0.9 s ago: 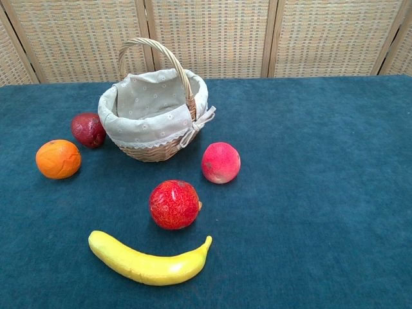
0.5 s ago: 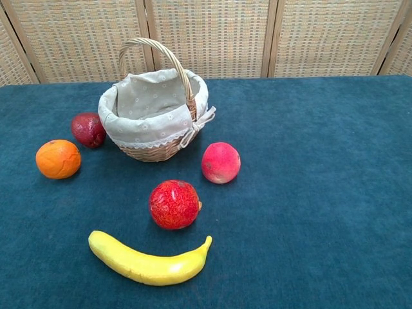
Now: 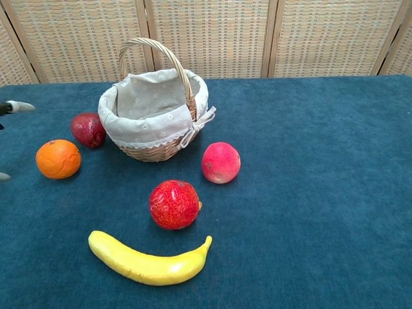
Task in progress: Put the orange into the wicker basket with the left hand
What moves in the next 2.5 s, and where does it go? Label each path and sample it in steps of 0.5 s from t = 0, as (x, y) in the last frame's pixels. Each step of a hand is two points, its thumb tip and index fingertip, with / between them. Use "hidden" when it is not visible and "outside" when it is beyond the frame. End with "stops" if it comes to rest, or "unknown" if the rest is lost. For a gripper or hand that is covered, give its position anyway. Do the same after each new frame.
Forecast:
orange: (59, 159) (54, 159) (50, 97) (112, 61) (145, 133) (145, 133)
five-fingered robot hand: (9, 177)/(33, 108) (43, 177)/(58, 132) (56, 116)/(65, 75) (119, 79)/(126, 40) (124, 86)/(129, 8) (10, 65)/(6, 0)

